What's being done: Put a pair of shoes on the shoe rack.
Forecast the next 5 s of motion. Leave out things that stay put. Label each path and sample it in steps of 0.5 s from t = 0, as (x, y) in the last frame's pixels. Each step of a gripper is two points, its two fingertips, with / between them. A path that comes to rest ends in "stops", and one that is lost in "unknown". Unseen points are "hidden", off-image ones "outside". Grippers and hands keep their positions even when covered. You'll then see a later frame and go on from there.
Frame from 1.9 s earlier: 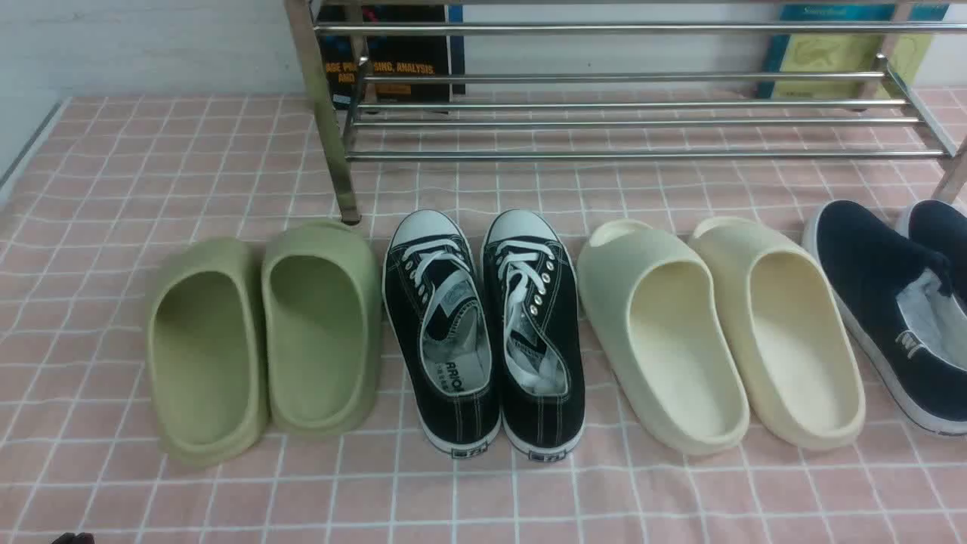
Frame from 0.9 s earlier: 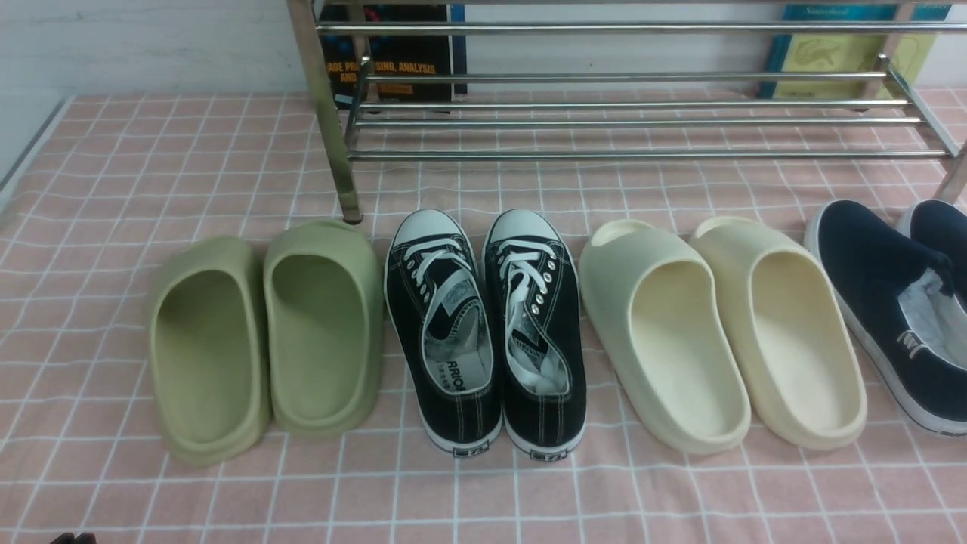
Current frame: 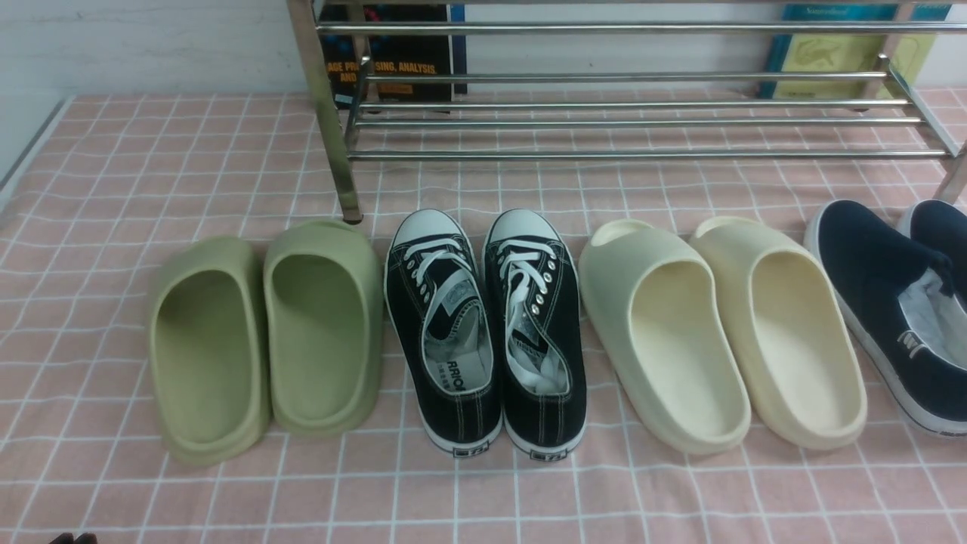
navy canvas shoe: (899, 313) (899, 313) (899, 313) (899, 313) (899, 313) (913, 287) (874, 207) (797, 143) (770, 129) (745, 116) (745, 116)
robot's right gripper: outside outside outside (937, 309)/outside (885, 345)/(924, 341) (912, 338)/(918, 338) (871, 232)/(877, 231) (760, 145)/(764, 144) (724, 124)/(728, 123) (715, 130)/(738, 125) (742, 99)/(781, 90)

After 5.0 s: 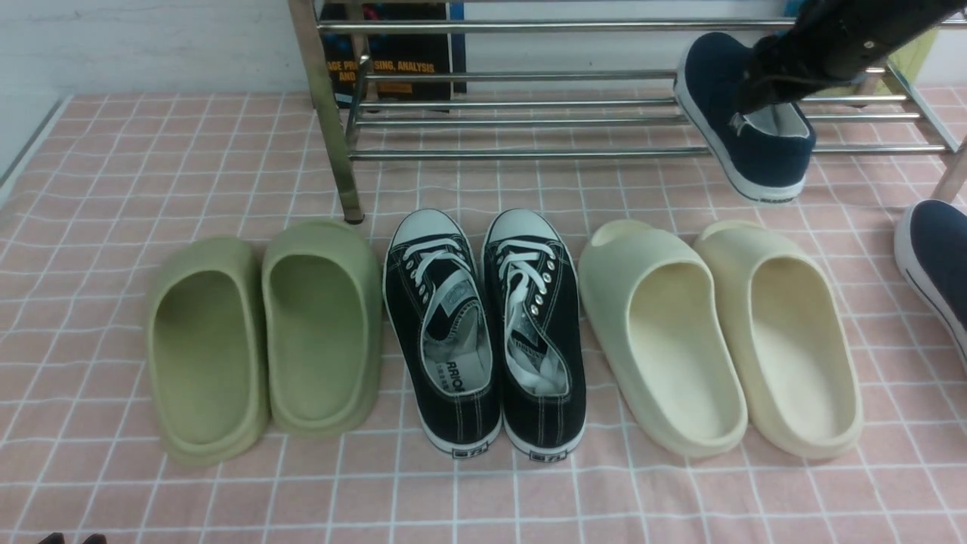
navy canvas shoe: (943, 272) (943, 272) (943, 272) (922, 201) (898, 148) (870, 123) (851, 113) (849, 116) (849, 116) (846, 116) (840, 115)
robot's right gripper: (730, 105)/(769, 97) outside outside outside (888, 157)/(891, 156) (845, 135)/(847, 135) (828, 142)/(834, 142) (831, 115)/(876, 110) outside (906, 211)/(906, 211) (903, 196)/(904, 195)

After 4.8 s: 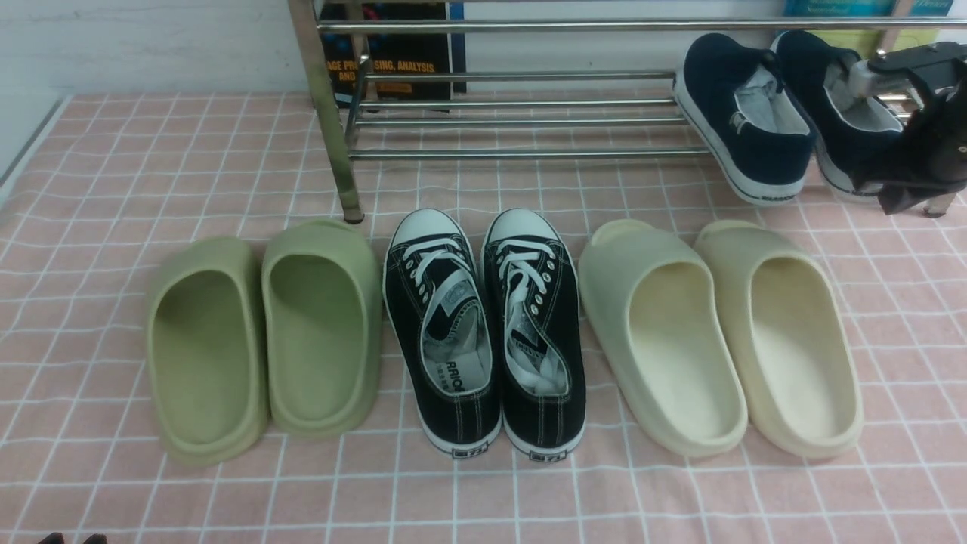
robot's right gripper: (882, 205)/(883, 205) outside outside outside outside outside outside outside outside outside outside

